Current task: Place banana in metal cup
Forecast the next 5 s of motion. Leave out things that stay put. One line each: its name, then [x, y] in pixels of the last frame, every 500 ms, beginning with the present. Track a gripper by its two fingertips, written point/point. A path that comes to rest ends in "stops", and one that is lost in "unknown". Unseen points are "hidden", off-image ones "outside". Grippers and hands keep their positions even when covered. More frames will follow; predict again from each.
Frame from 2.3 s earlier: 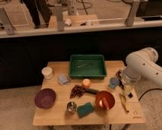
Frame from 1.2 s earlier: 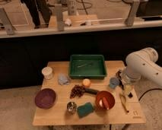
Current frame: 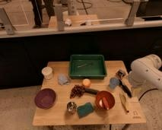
yellow banana: [124, 102] [124, 102] [124, 102] [124, 102] [124, 102] [124, 102] [123, 102] [122, 101] [116, 100] [110, 99] [105, 98]
robot's right gripper: [133, 97]/[125, 79] [144, 99]/[129, 85] [143, 100]/[127, 87] [138, 104]/[122, 92] [136, 107]/[120, 95] [134, 108]/[118, 97] [127, 107]/[118, 101] [123, 104]/[122, 103] [125, 101]/[124, 100] [116, 102]/[115, 101] [103, 101]/[102, 101]

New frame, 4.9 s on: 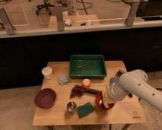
yellow banana: [105, 98] [103, 97] [101, 97] [90, 97] [77, 99] [70, 104] [70, 105] [70, 104] [71, 104] stops
robot's right gripper: [106, 102]/[105, 101] [102, 101]/[101, 101] [102, 101]/[101, 101] [92, 101]/[91, 100] [78, 104]/[77, 104] [72, 109]/[71, 109] [72, 110]/[71, 110] [72, 109]/[71, 109] [72, 109]/[70, 109] [72, 107]/[71, 107] [74, 107]/[70, 107]

